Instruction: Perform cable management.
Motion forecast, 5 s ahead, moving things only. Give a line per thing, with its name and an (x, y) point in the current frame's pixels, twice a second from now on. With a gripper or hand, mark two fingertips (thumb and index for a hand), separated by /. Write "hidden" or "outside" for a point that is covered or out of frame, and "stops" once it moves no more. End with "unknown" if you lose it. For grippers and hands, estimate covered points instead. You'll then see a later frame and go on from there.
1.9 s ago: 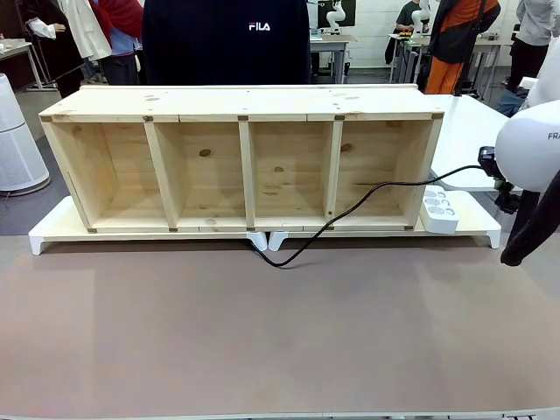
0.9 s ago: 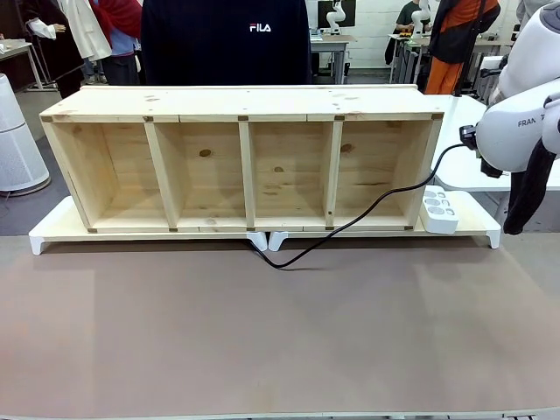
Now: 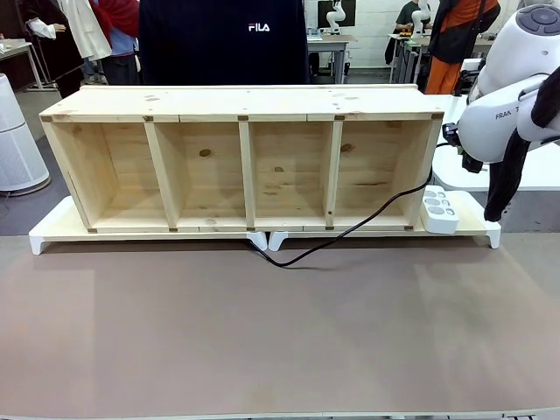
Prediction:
human hand on the right: outside outside outside outside outside (435, 159)/(438, 169) (438, 147)/(435, 163) (439, 142)/(435, 158) (440, 142)/(438, 157) (441, 143)/(442, 156) (442, 143)/(445, 156)
robot's right gripper: (468, 151)/(461, 151) (468, 152)/(462, 152) (468, 152)/(462, 152) (469, 152)/(462, 152) (469, 152)/(462, 152) (469, 152)/(462, 152) (469, 152)/(462, 152) (469, 152)/(462, 152) (480, 150)/(457, 151) (485, 148)/(451, 150) (495, 143)/(451, 146)

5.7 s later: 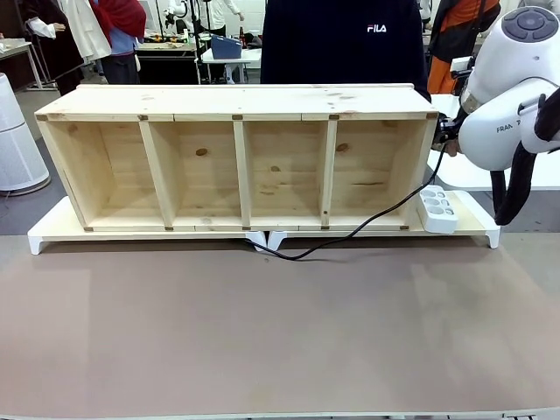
black power cable with plug: (368, 221) (368, 224) (368, 228) (372, 220) (380, 216) (389, 237) (394, 240) (396, 240) (396, 240) (398, 240) (402, 241)
human hand on the right: (444, 144)/(451, 155) (442, 145)/(444, 155) (441, 111)/(455, 118) (445, 107)/(457, 115) (459, 114)/(473, 124) (475, 127)/(486, 137) (467, 139)/(475, 150) (457, 146)/(460, 156) (452, 142)/(453, 151) (439, 152)/(444, 157) (428, 176)/(436, 178)

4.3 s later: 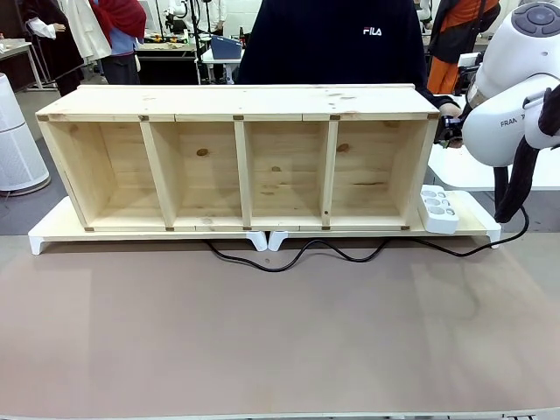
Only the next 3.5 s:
human hand on the right: (446, 140)/(451, 147) (429, 171)/(435, 173) (427, 185)/(437, 185) (425, 185)/(438, 184) (431, 184)/(442, 187) (431, 185)/(441, 188) outside outside

